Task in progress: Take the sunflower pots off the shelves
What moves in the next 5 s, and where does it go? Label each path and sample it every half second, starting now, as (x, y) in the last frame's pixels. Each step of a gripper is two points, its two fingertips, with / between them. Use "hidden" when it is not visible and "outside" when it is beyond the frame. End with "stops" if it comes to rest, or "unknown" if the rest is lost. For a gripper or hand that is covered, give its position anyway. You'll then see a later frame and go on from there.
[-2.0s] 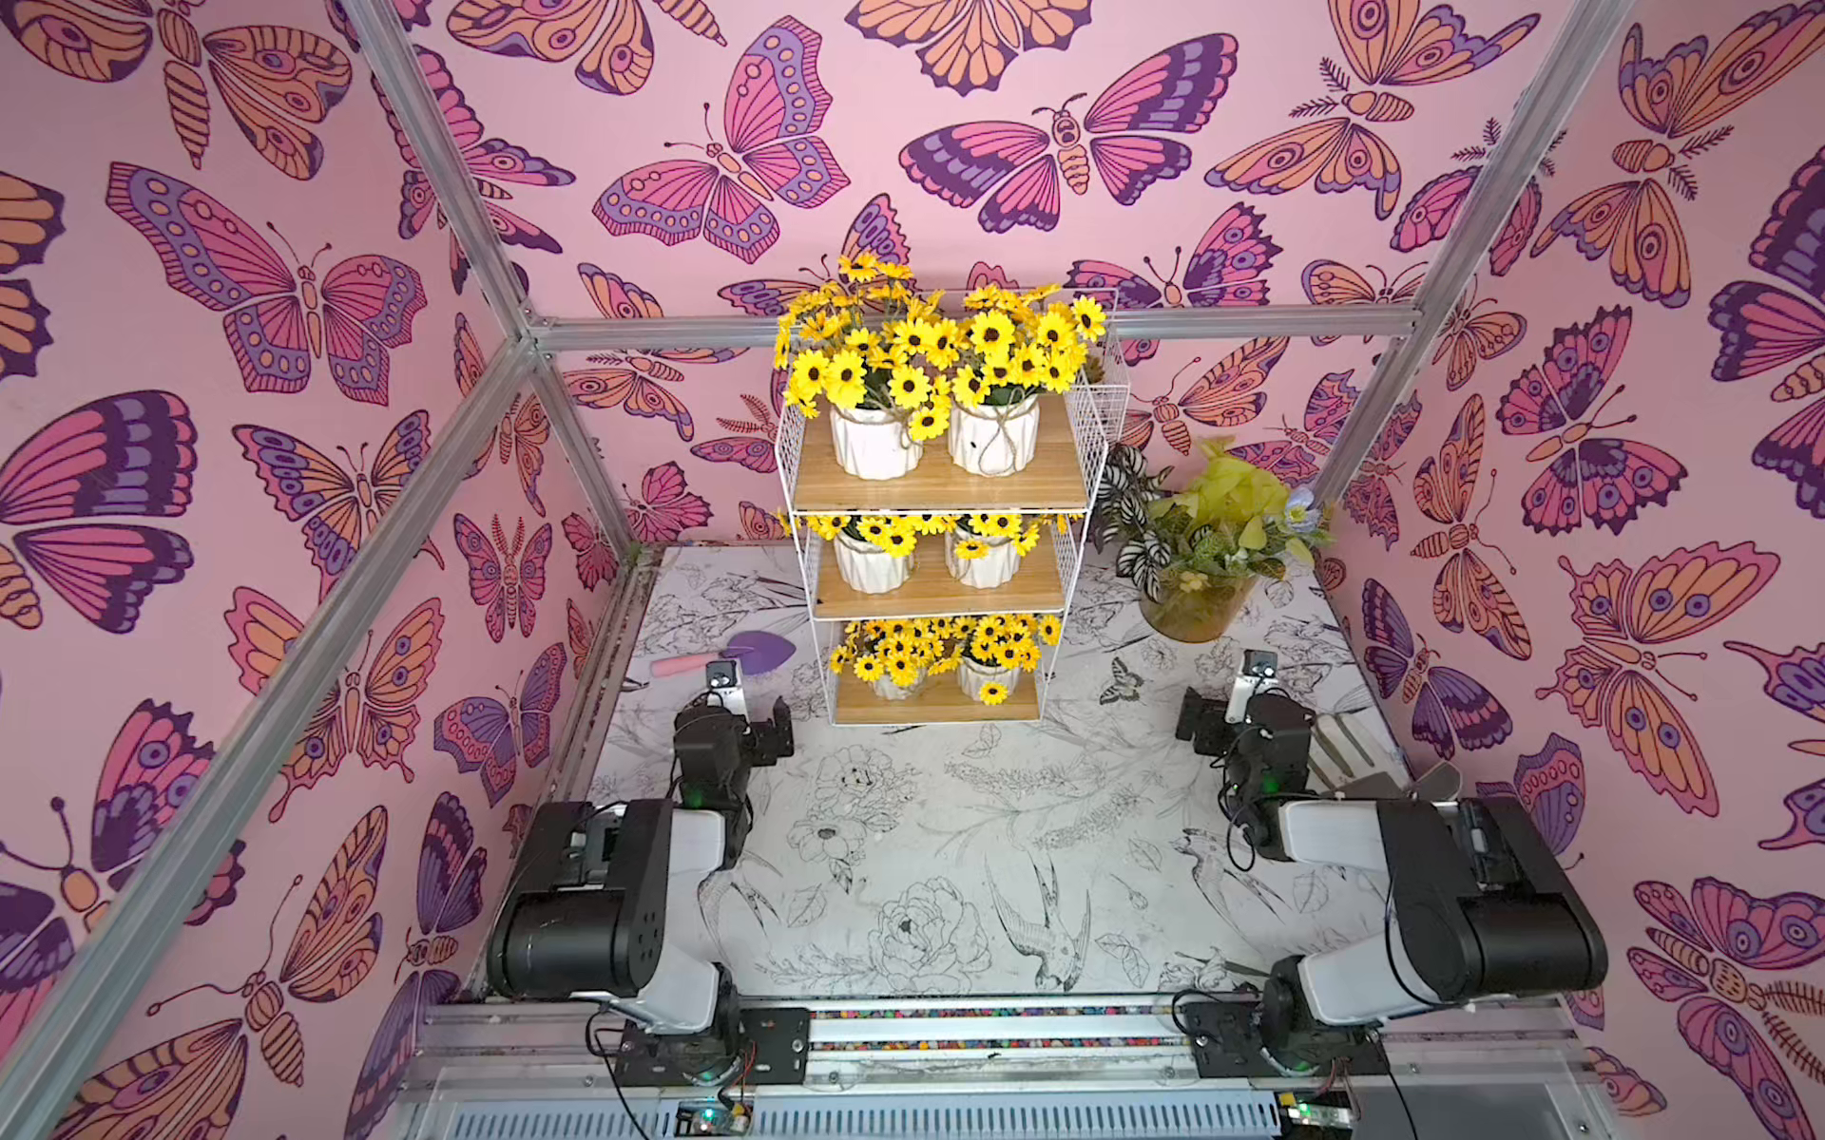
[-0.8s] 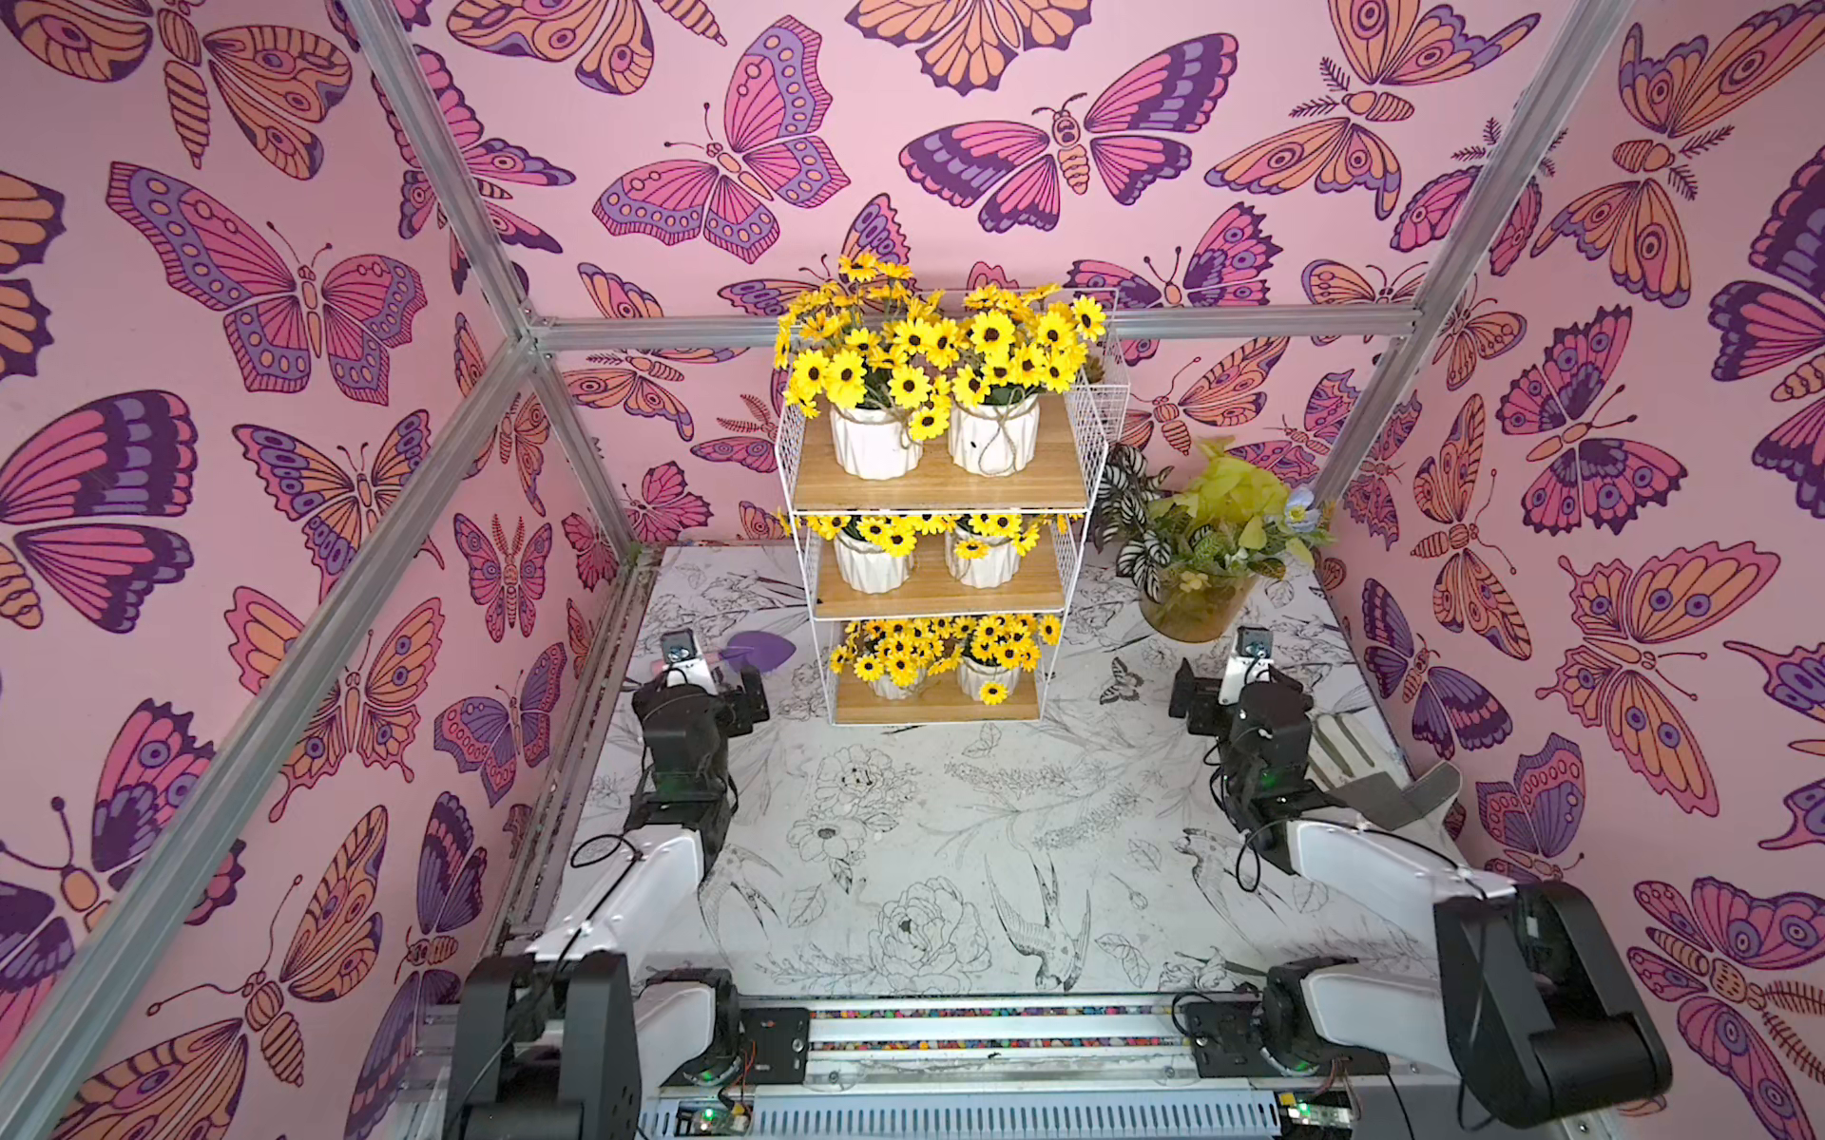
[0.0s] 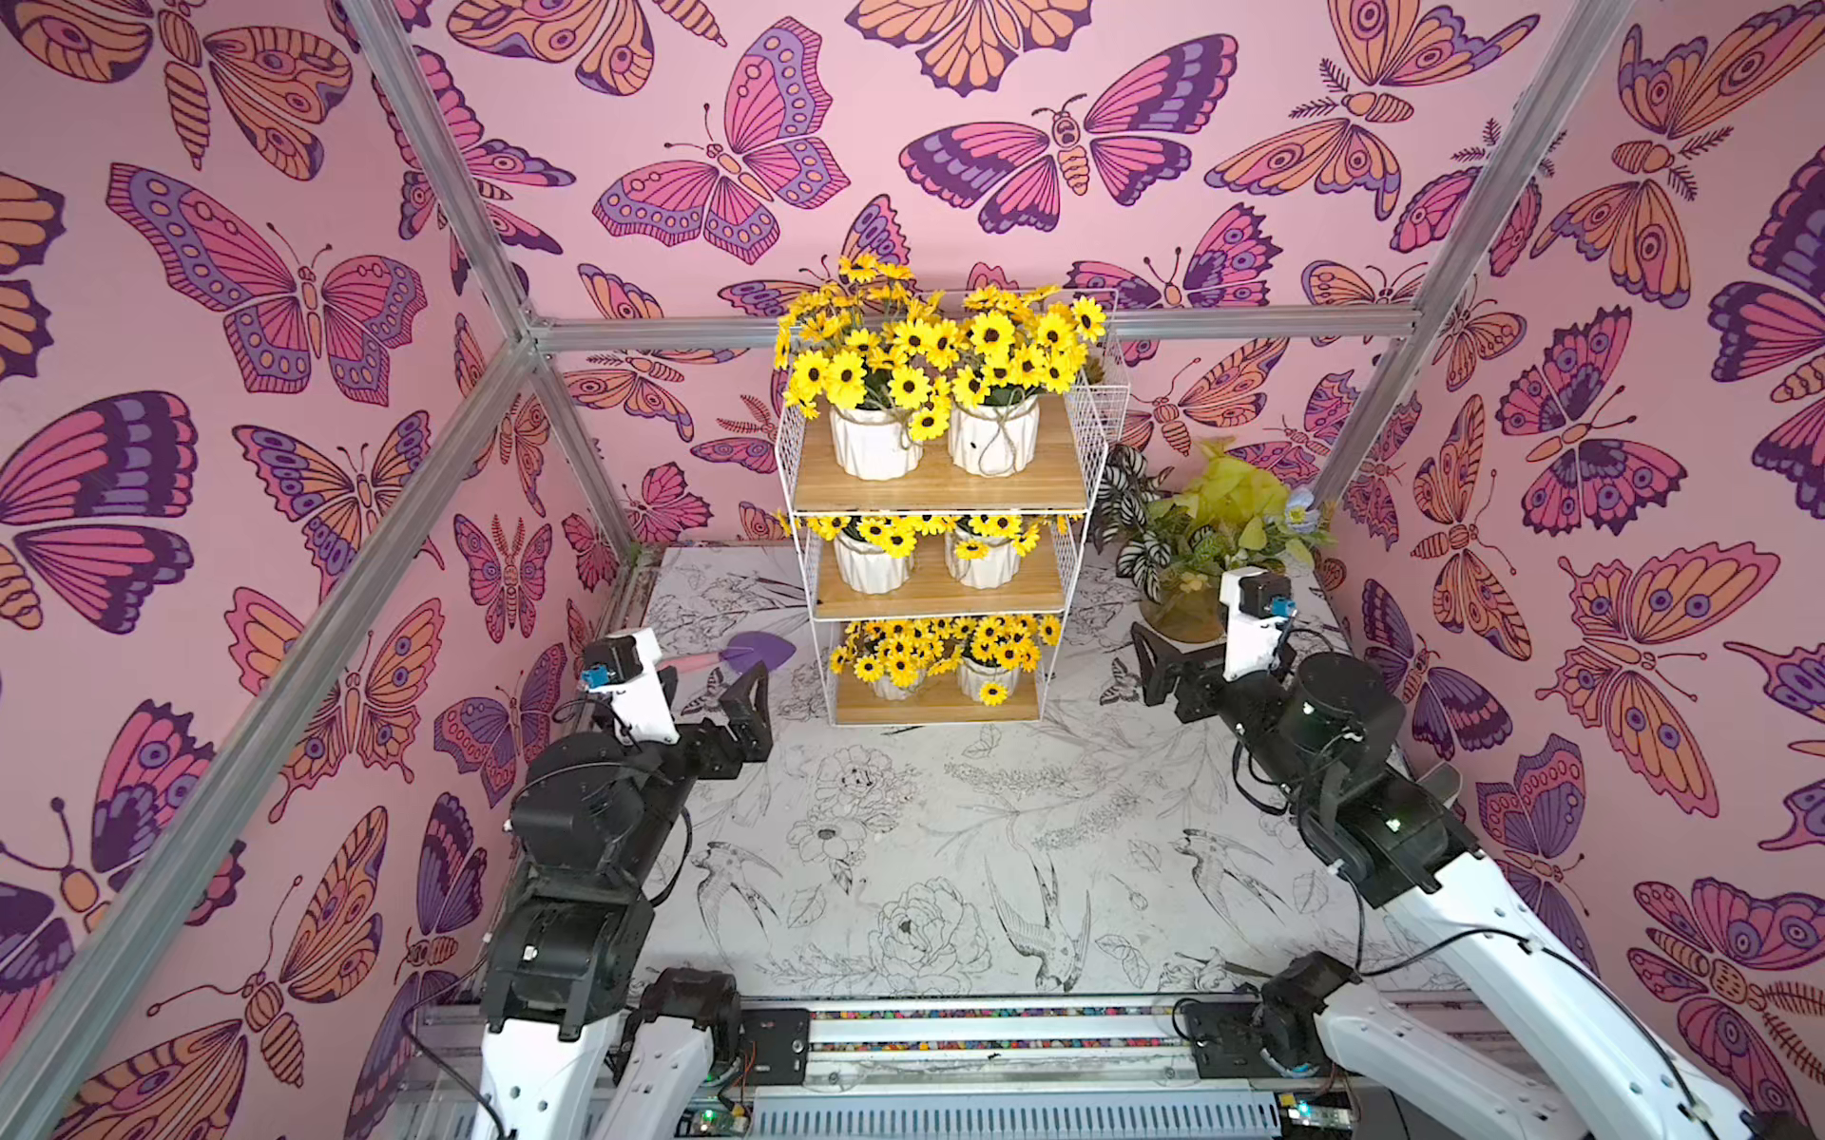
white sunflower pot: (870, 385) (870, 385) (870, 385) (870, 385) (870, 385) (869, 382) (868, 379) (867, 376) (867, 390) (862, 409) (861, 434)
robot's left gripper: (678, 670)/(763, 664) (718, 602)/(800, 617) (821, 560)/(903, 589) (840, 492)/(932, 514) (840, 458)/(934, 472) (847, 441)/(939, 451) (839, 421)/(929, 423) (836, 409)/(919, 410) (841, 419)/(924, 426) (843, 436)/(925, 445) (850, 460)/(931, 475)
robot's right gripper: (1137, 624)/(1217, 606) (1078, 600)/(1157, 552) (1029, 560)/(1109, 506) (1024, 546)/(1107, 493) (1026, 547)/(1109, 494) (1028, 547)/(1111, 496) (1032, 553)/(1116, 504) (1027, 570)/(1108, 522) stops

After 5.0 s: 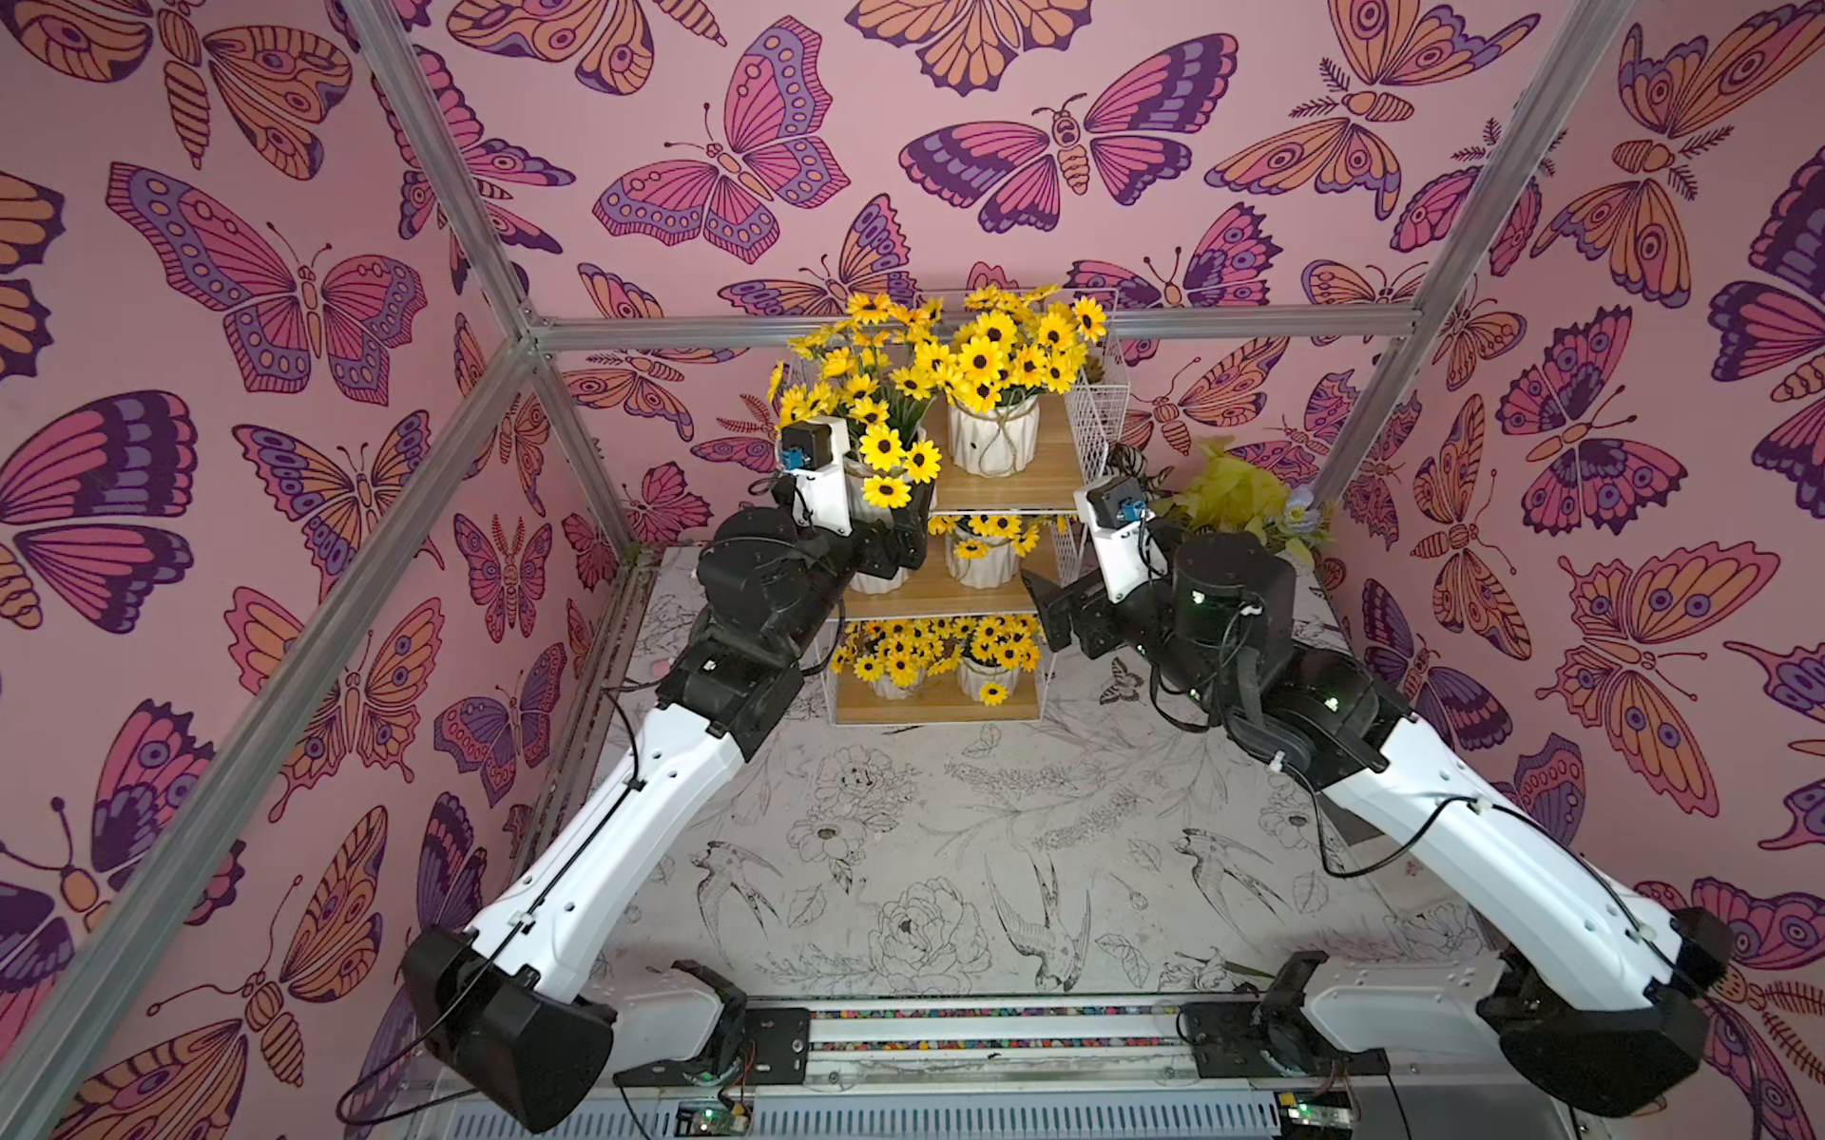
white sunflower pot: (861, 436) (875, 493) (928, 579) (981, 651) (1065, 716) (1120, 732) (1153, 717) (1167, 695) (1181, 695) (1171, 703) (1165, 708)
robot's left gripper: (851, 462)/(931, 477) (868, 509)/(943, 536) (897, 593)/(963, 627) (956, 674)/(1010, 720) (1029, 722)/(1073, 773) (1097, 730)/(1134, 781) (1129, 719)/(1162, 768) (1151, 696)/(1183, 742) (1168, 696)/(1204, 743) (1152, 706)/(1190, 753) (1145, 708)/(1186, 755)
robot's right gripper: (1024, 567)/(1107, 523) (1041, 565)/(1126, 523) (1042, 578)/(1126, 540) (1091, 592)/(1182, 563) (1153, 605)/(1252, 590) (1186, 617)/(1286, 613) (1181, 629)/(1279, 624) (1195, 641)/(1293, 639) (1204, 649)/(1303, 651) (1202, 657)/(1300, 659) (1193, 664)/(1288, 665)

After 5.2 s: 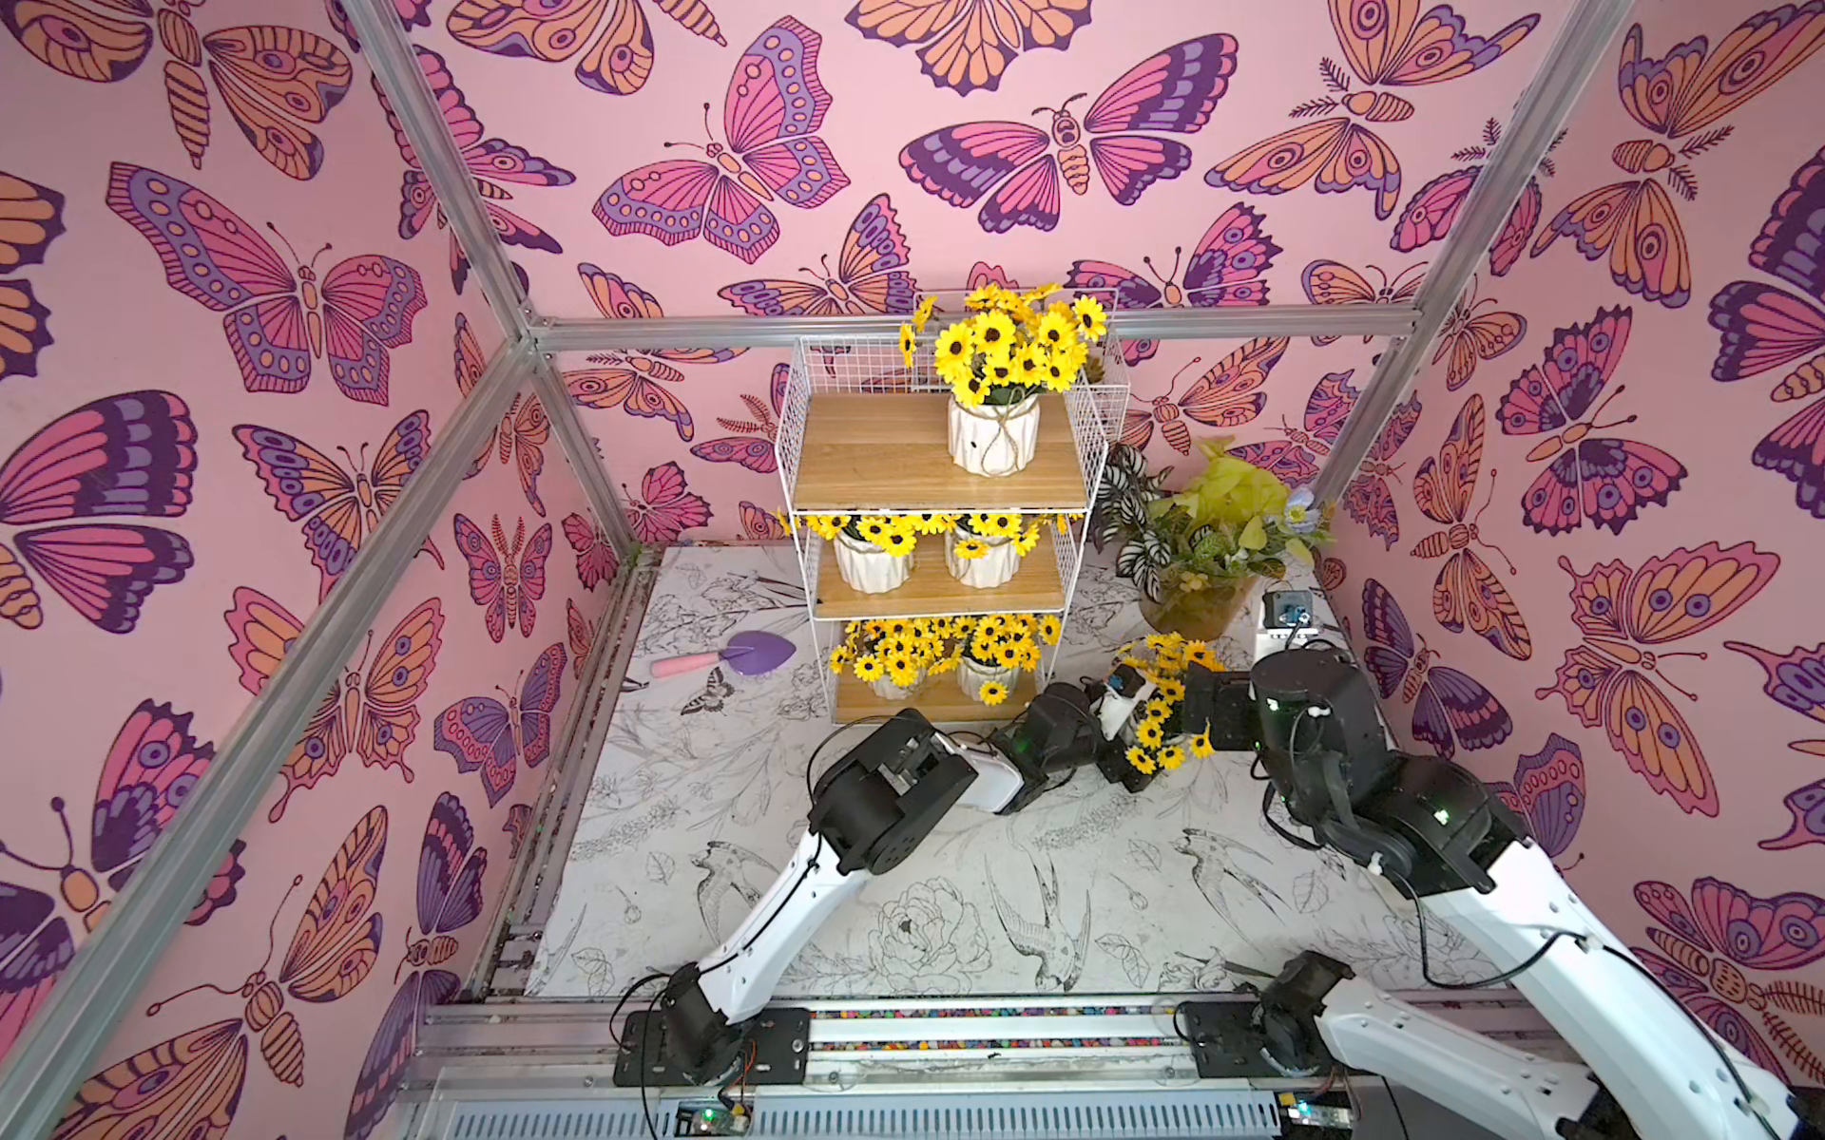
robot's left gripper: (1143, 707)/(1184, 755) (1151, 700)/(1192, 745) (1159, 698)/(1203, 746) (1161, 703)/(1206, 752) (1164, 699)/(1211, 747) (1179, 677)/(1227, 727) (1149, 691)/(1198, 741) (1103, 704)/(1156, 760) (1063, 660)/(1134, 722) (955, 511)/(1051, 555) (915, 440)/(1003, 466)
robot's right gripper: (1194, 666)/(1289, 668) (1195, 679)/(1290, 680) (1191, 686)/(1285, 686) (1192, 690)/(1286, 690) (1197, 691)/(1292, 692) (1198, 694)/(1292, 695) (1199, 695)/(1293, 694) (1174, 674)/(1266, 669) (1160, 606)/(1254, 595) (1139, 571)/(1231, 549) (1091, 532)/(1177, 504)

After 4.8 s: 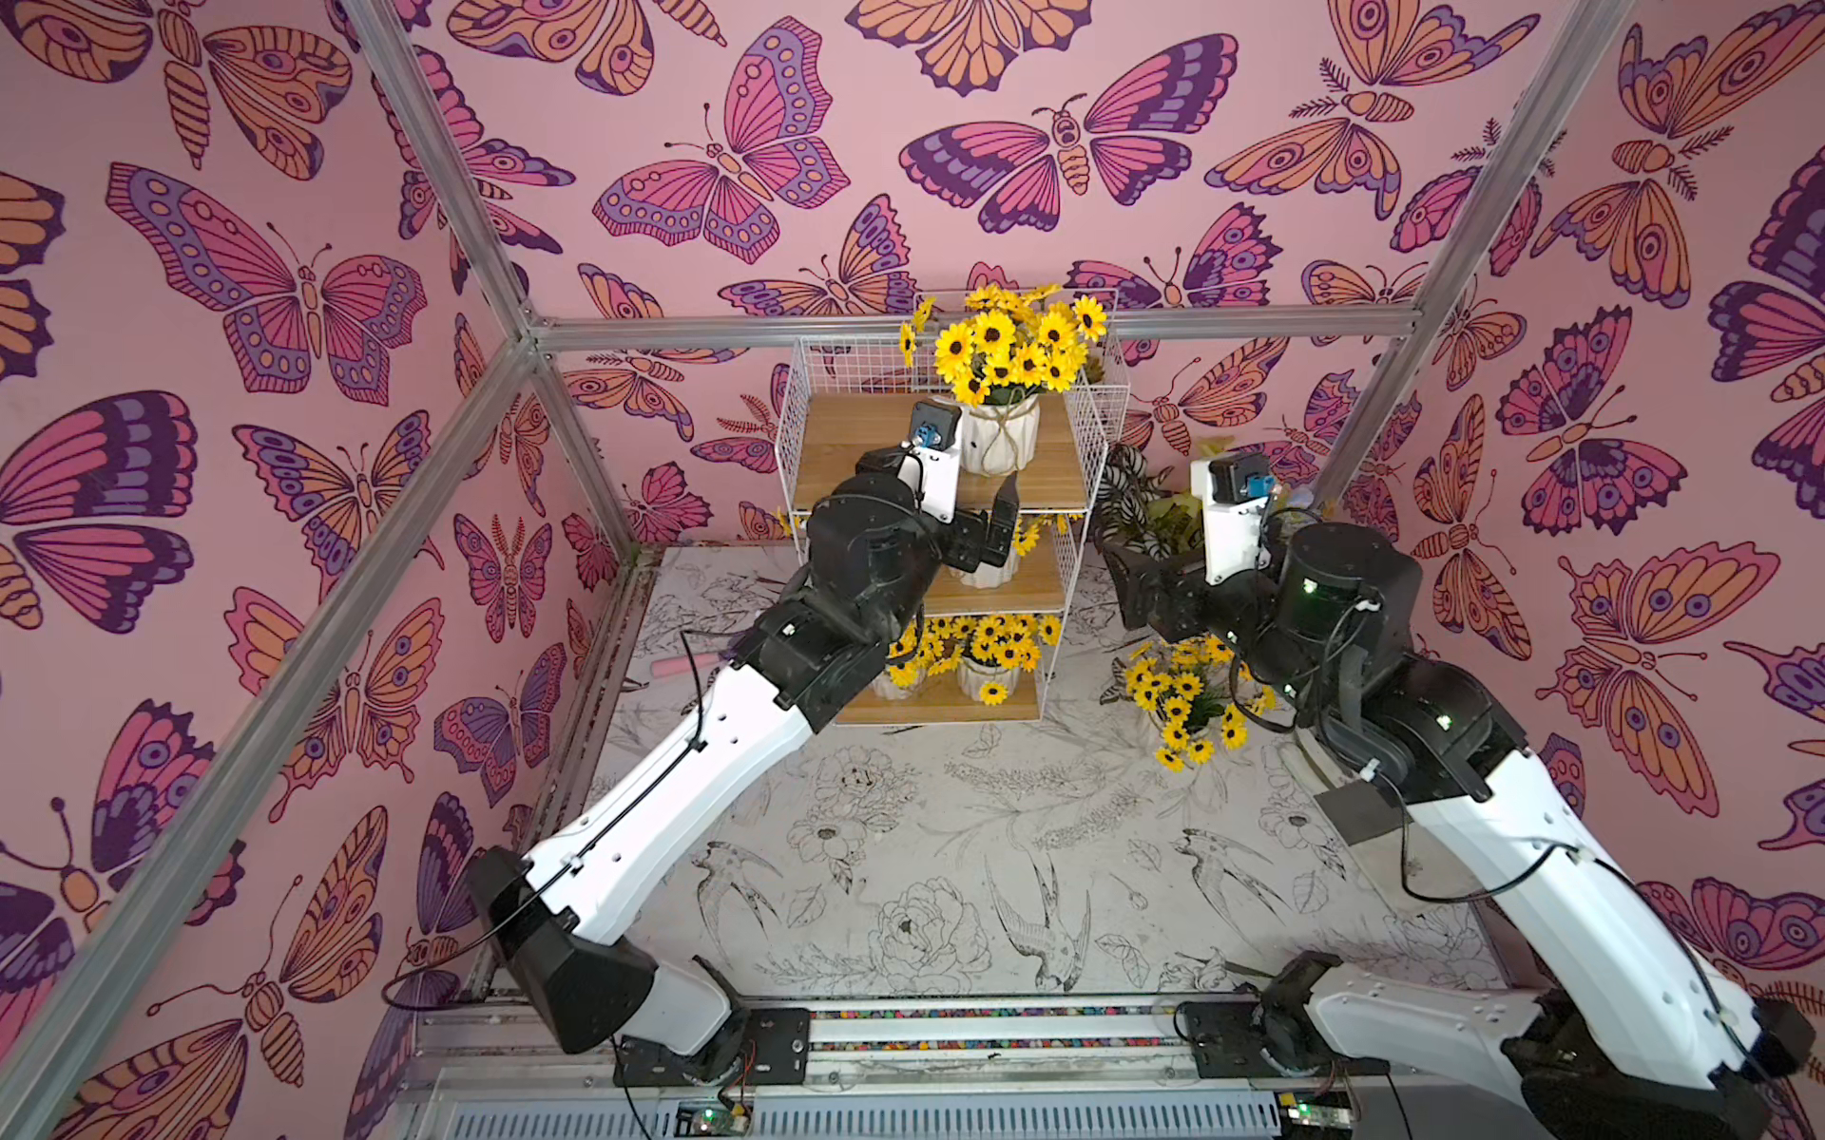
white sunflower pot: (1001, 382) (1001, 382) (1003, 379) (1009, 377) (1006, 381) (998, 409) (1008, 485) (1067, 622) (1126, 758) (1167, 771) (1197, 779)
robot's left gripper: (923, 447)/(1017, 478) (929, 430)/(1014, 455) (959, 409)/(1039, 435) (975, 396)/(1048, 420) (976, 402)/(1049, 429) (965, 424)/(1038, 455) (988, 493)/(1056, 543) (1043, 639)/(1095, 709) (1103, 750)/(1139, 817) (1151, 776)/(1179, 840) (1182, 774)/(1205, 836)
robot's right gripper: (1107, 541)/(1196, 514) (1072, 533)/(1157, 503) (1062, 529)/(1145, 498) (1056, 532)/(1139, 500) (1055, 532)/(1137, 501) (1061, 529)/(1145, 499) (1097, 525)/(1188, 498) (1233, 562)/(1346, 551) (1300, 608)/(1420, 616) (1302, 631)/(1421, 642) (1279, 636)/(1392, 646)

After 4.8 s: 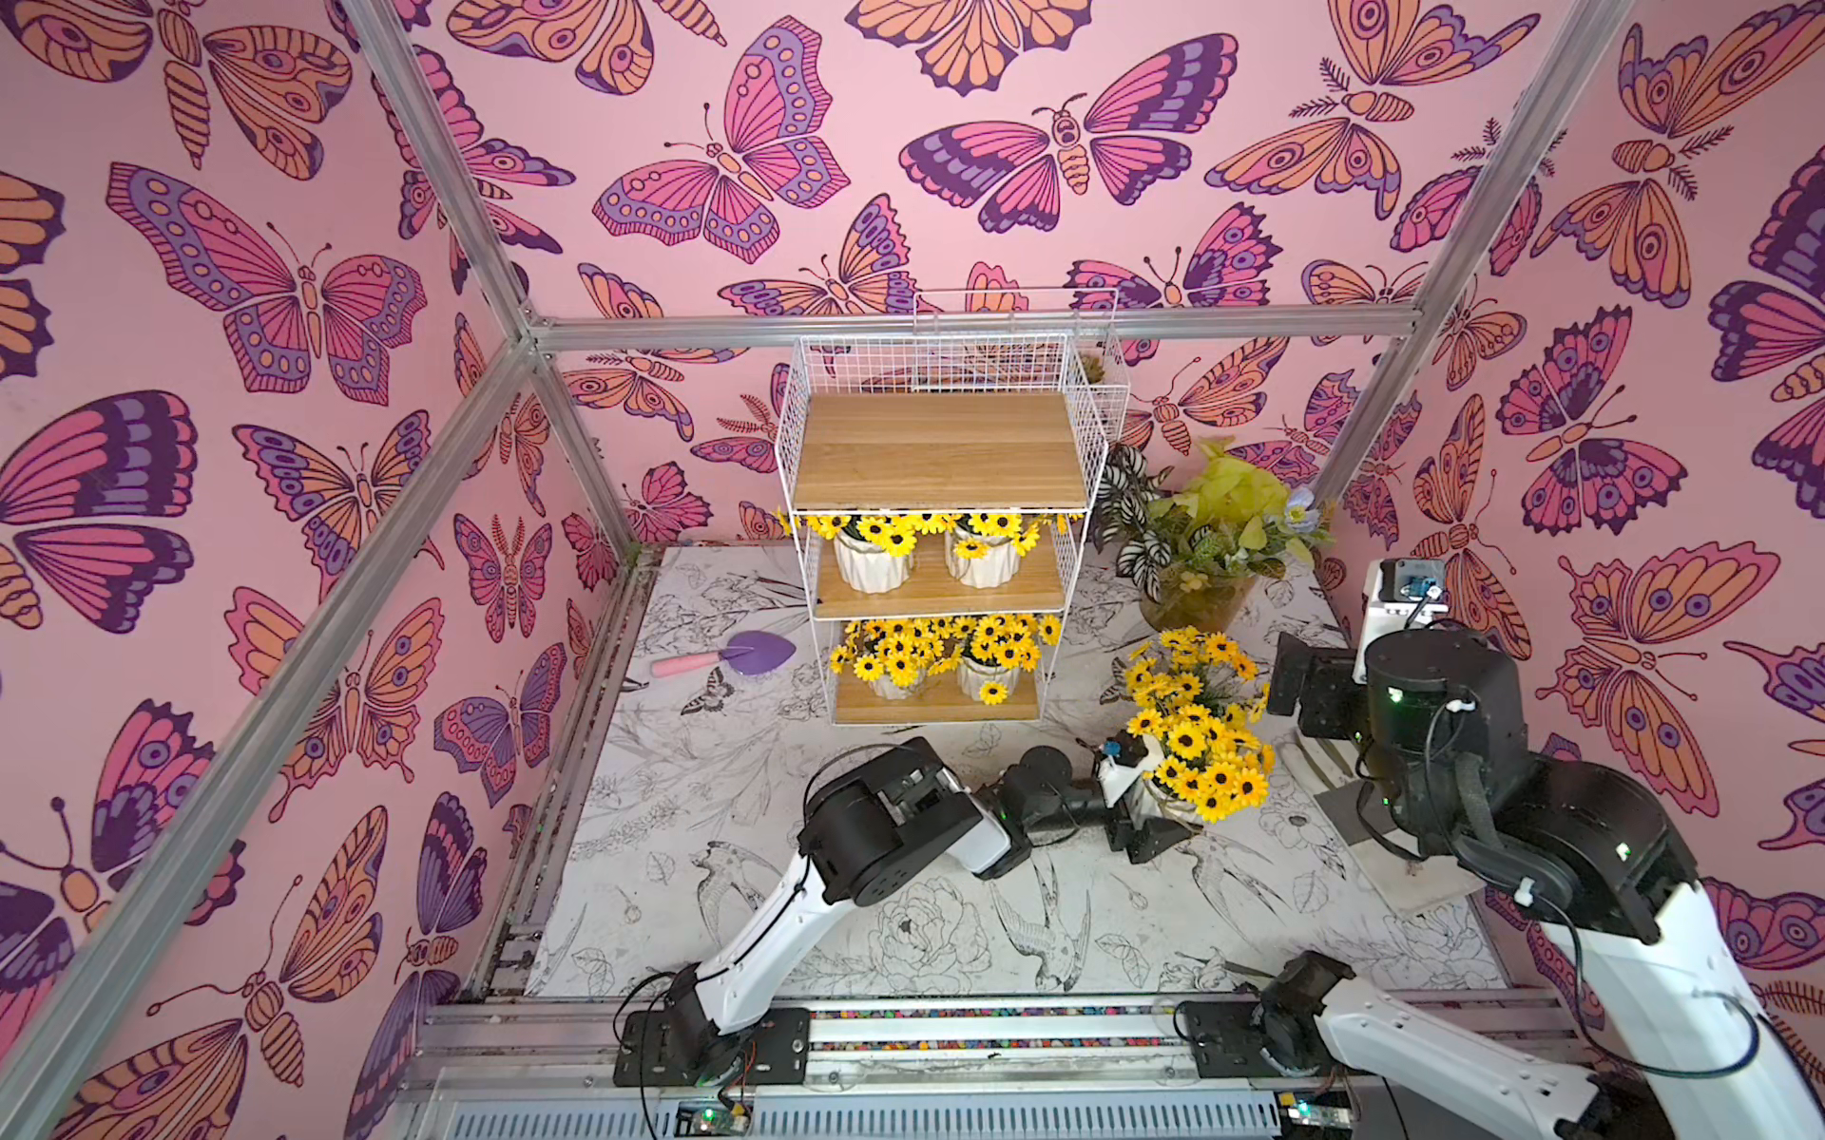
robot's left gripper: (1179, 766)/(1204, 830) (1193, 777)/(1214, 838) (1211, 770)/(1232, 829) (1198, 772)/(1220, 837) (1197, 767)/(1220, 831) (1198, 770)/(1218, 834) (1195, 764)/(1218, 834) (1183, 750)/(1209, 822) (1119, 740)/(1153, 807) (1025, 706)/(1080, 771) (913, 685)/(987, 740)
robot's right gripper: (1284, 637)/(1399, 646) (1265, 639)/(1374, 648) (1260, 644)/(1368, 655) (1244, 652)/(1348, 660) (1238, 657)/(1341, 664) (1232, 664)/(1333, 669) (1222, 667)/(1322, 670) (1219, 670)/(1319, 671) (1181, 652)/(1276, 646) (1097, 615)/(1181, 599) (1032, 615)/(1110, 590)

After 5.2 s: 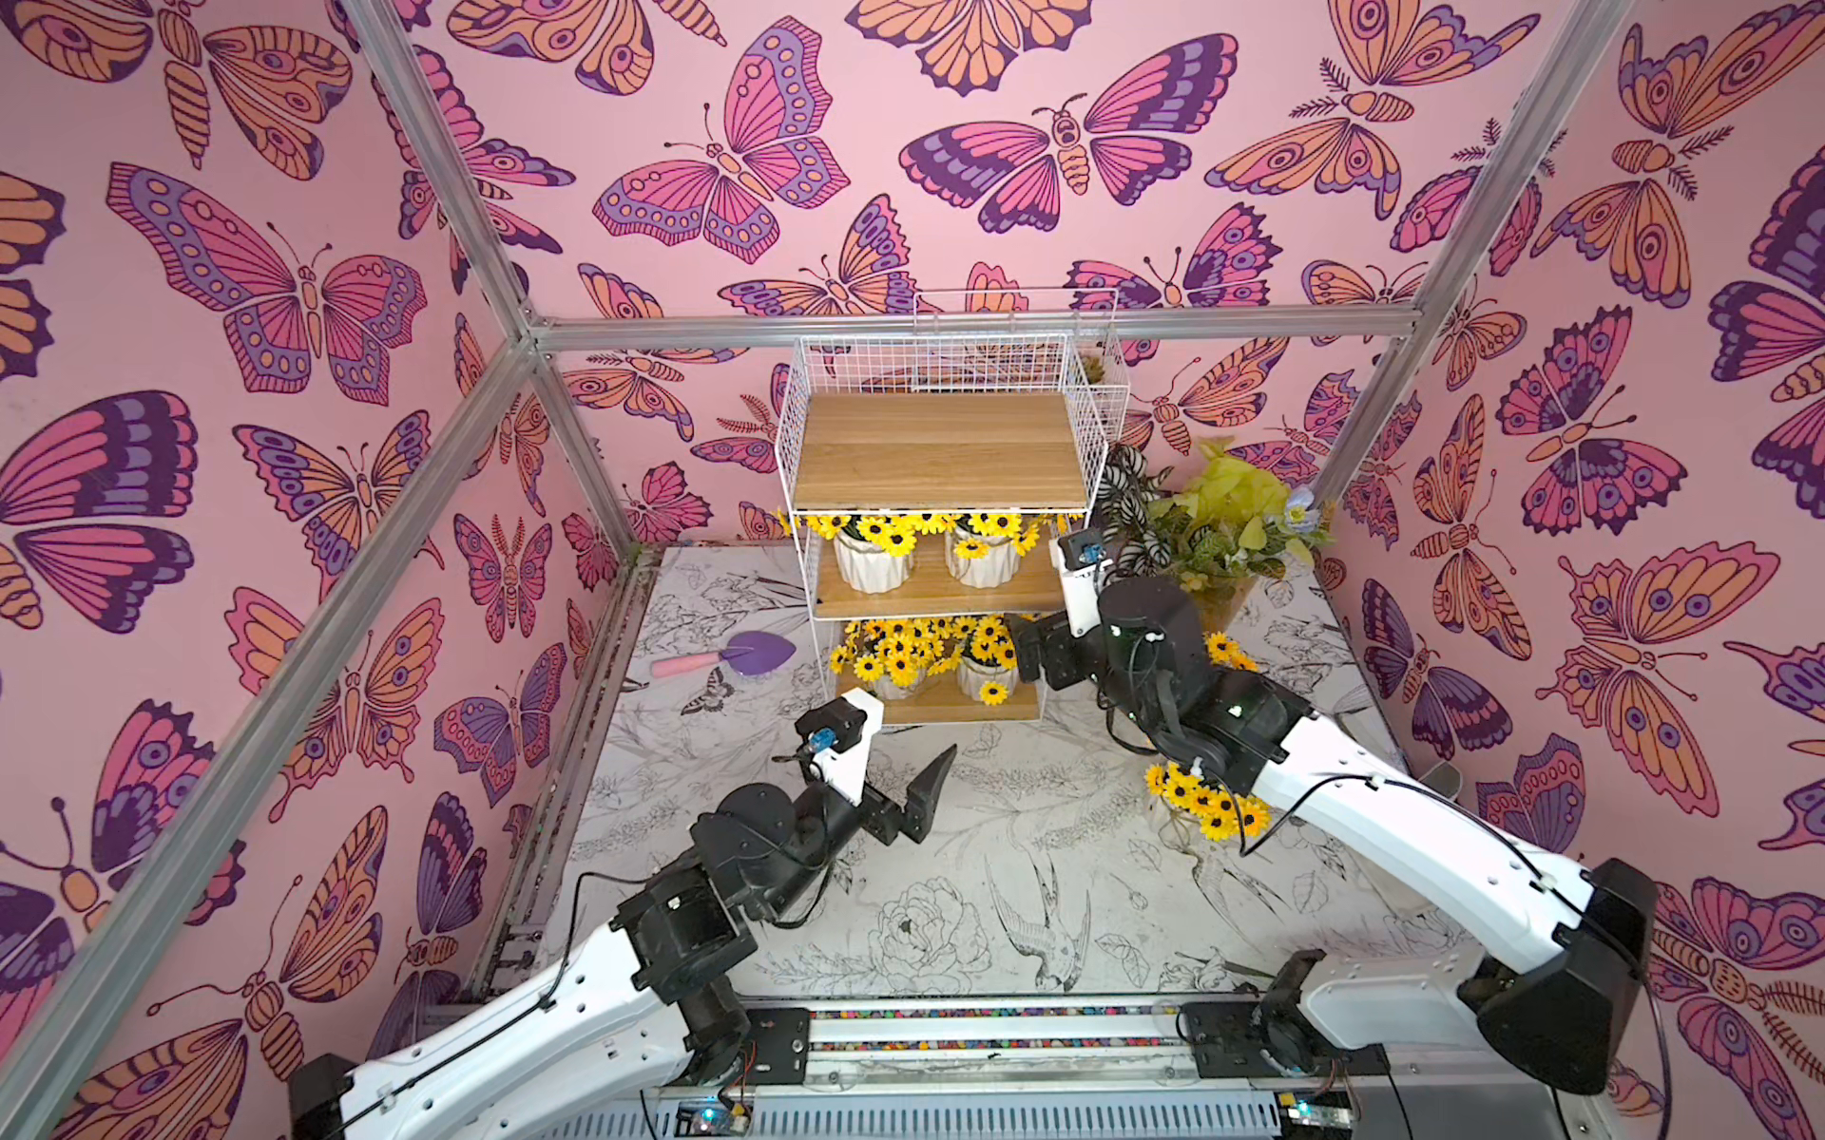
robot's left gripper: (875, 696)/(953, 745) (841, 705)/(922, 749) (840, 710)/(920, 753) (849, 712)/(928, 755) (853, 712)/(931, 755) (859, 711)/(937, 755) (859, 711)/(937, 754) (863, 711)/(941, 754) (866, 705)/(944, 747) (861, 704)/(939, 746) (849, 700)/(930, 737)
robot's right gripper: (1006, 613)/(1083, 587) (961, 628)/(1034, 601) (951, 608)/(1025, 584) (936, 596)/(1010, 574) (938, 577)/(1015, 559) (939, 565)/(1016, 550) (941, 547)/(1018, 536) (945, 524)/(1021, 519) (943, 514)/(1018, 509) (943, 515)/(1015, 509) (944, 532)/(1015, 520)

